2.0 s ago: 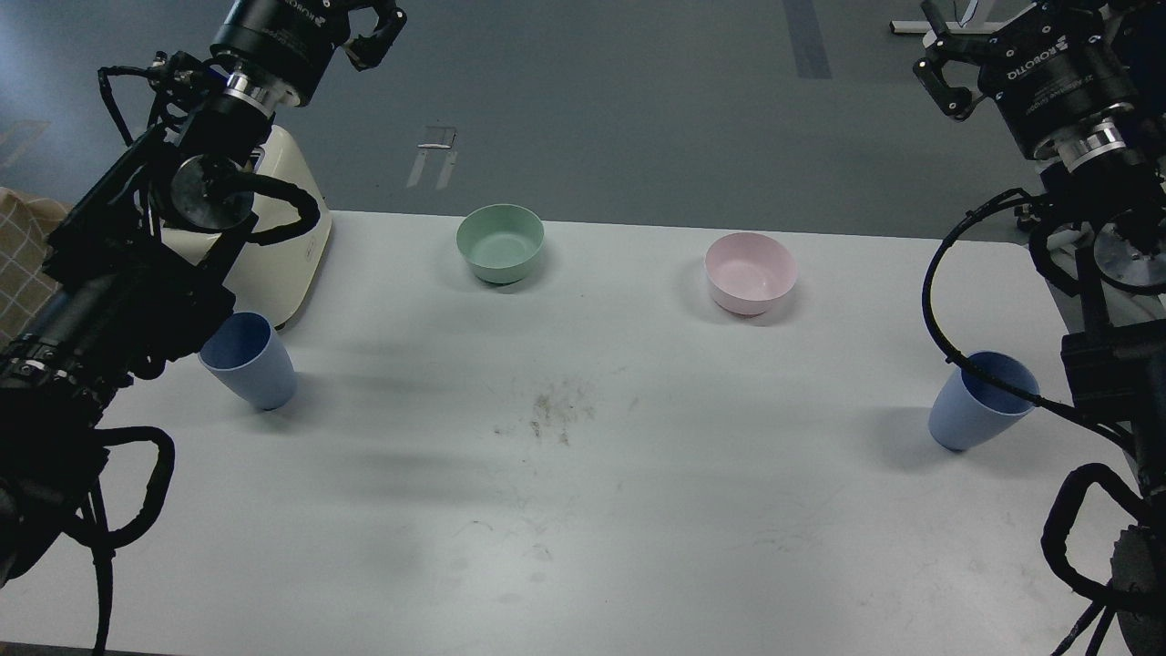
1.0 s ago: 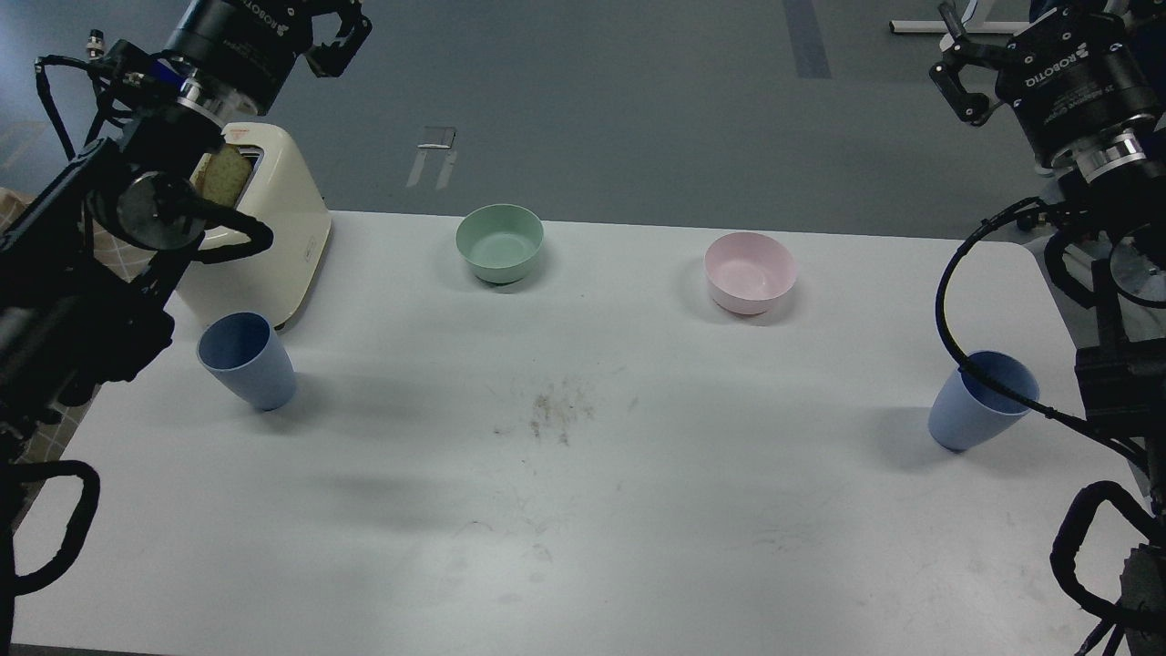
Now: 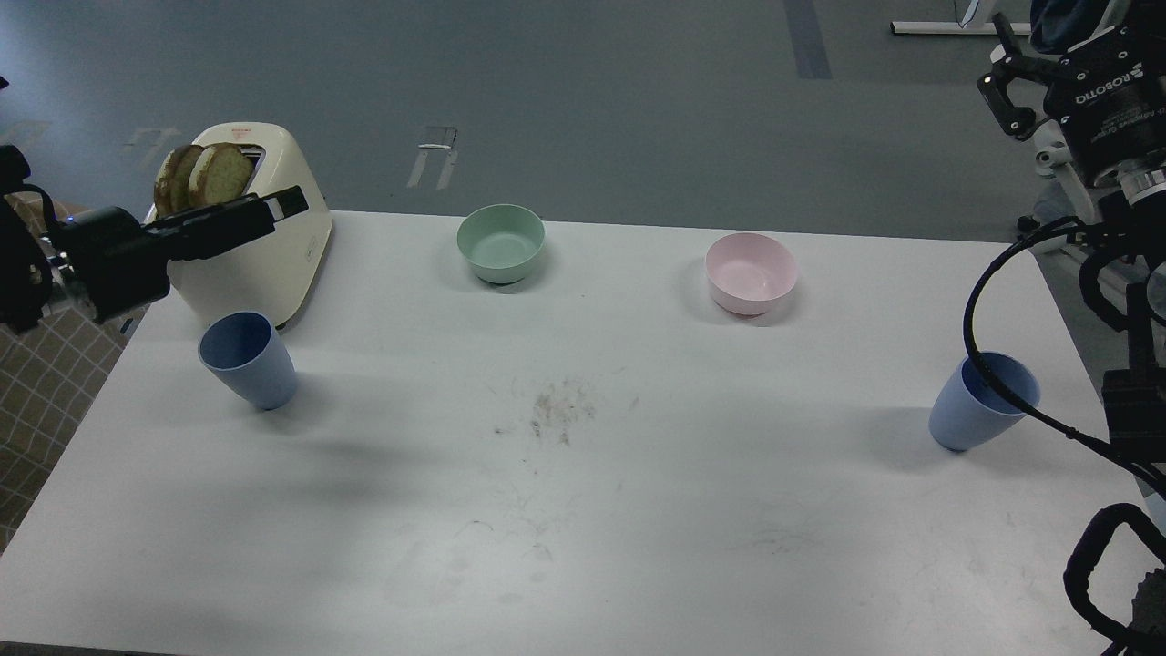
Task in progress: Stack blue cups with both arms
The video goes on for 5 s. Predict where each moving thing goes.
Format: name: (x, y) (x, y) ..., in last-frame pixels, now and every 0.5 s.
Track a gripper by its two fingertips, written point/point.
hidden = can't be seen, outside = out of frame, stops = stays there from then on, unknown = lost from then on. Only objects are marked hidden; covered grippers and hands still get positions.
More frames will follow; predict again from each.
blue cup: (250, 361) (250, 361) (250, 361) (253, 361) (277, 348) (439, 347) (594, 347) (593, 364) stops
robot's left gripper: (305, 204)/(267, 208) (273, 323)/(225, 302) (257, 344)/(209, 329) (241, 331)/(220, 327) (244, 330)/(244, 330) (387, 205)/(387, 205) (594, 315)/(594, 315) (583, 335)/(583, 335) (601, 337)/(566, 290) (488, 33)/(455, 69) outside
robot's right gripper: outside/(1014, 6) outside/(1015, 15) outside/(1015, 34) outside/(1013, 46) outside/(1014, 47) outside/(1083, 75) outside/(1151, 133) outside/(1164, 153) outside/(1161, 158) outside outside

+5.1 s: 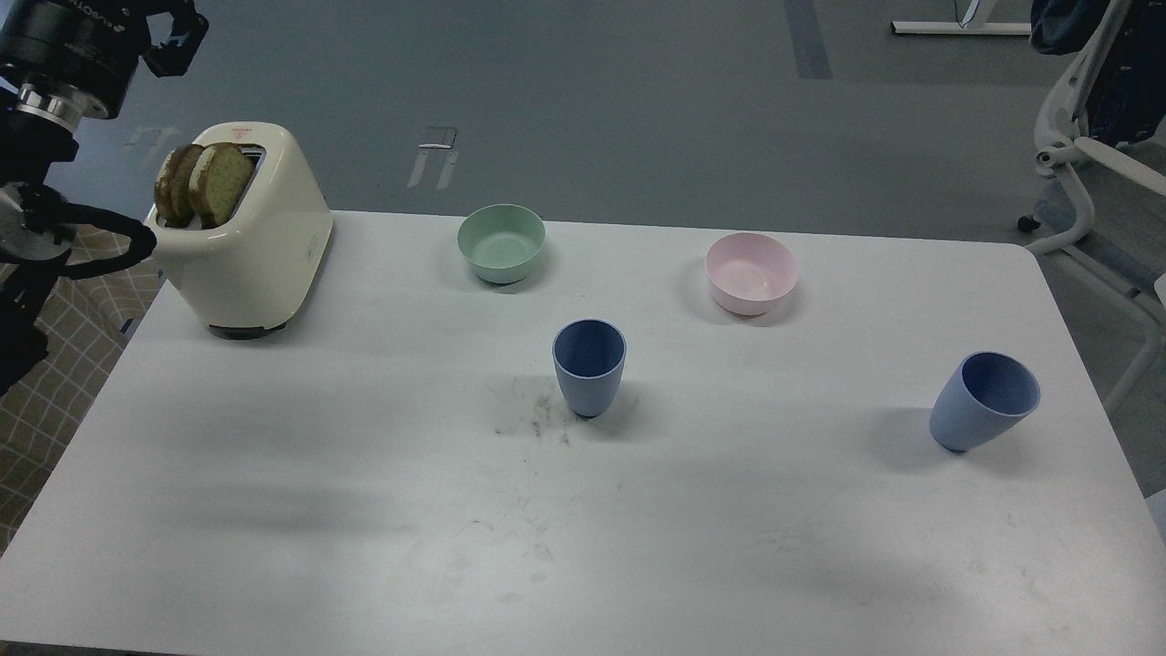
blue cup: (982, 401) (982, 401) (982, 401) (981, 400) (973, 395) (853, 359) (689, 316) (558, 283) (571, 296) (584, 304) (588, 316)
robot's right gripper: outside (1008, 293)/(1083, 307) (991, 371)/(1061, 371) (1002, 380)/(1031, 382) (1013, 376)/(1013, 376) (997, 207)/(997, 207) (637, 177)/(637, 177) (584, 253)/(584, 253) (598, 264)/(598, 264) (610, 274)/(610, 274) (609, 291)/(617, 288)

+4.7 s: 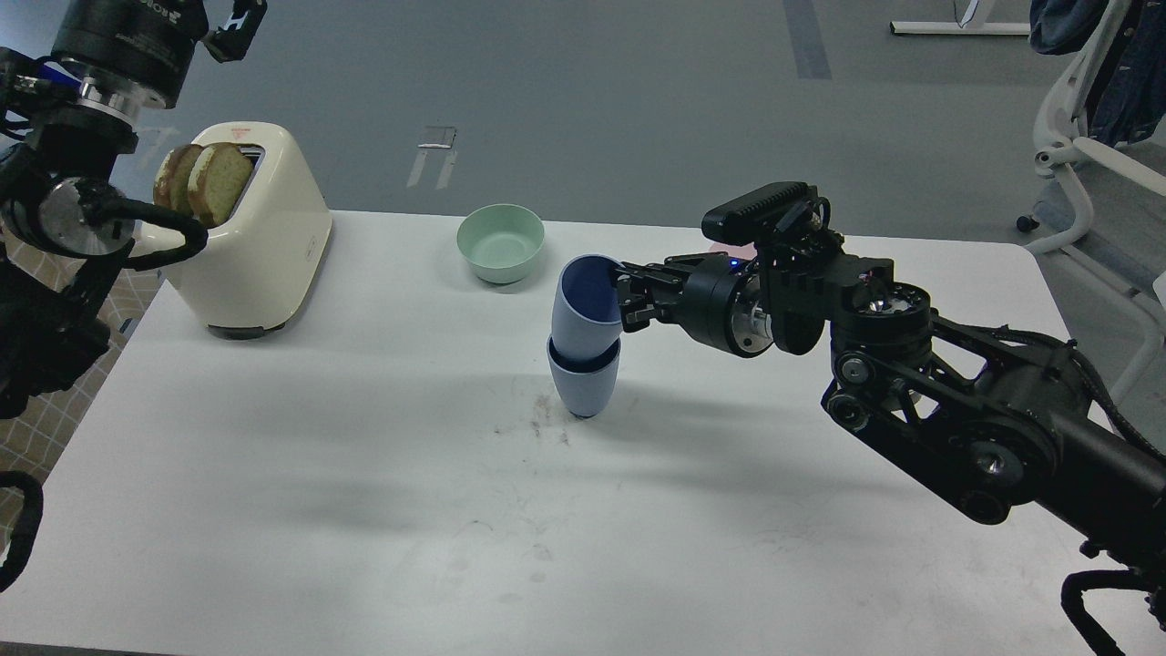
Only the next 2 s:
blue cup: (587, 310) (588, 323) (579, 339) stops
robot's right gripper: (613, 278)/(613, 278) (604, 296)/(618, 290) (592, 267)/(652, 250) outside outside

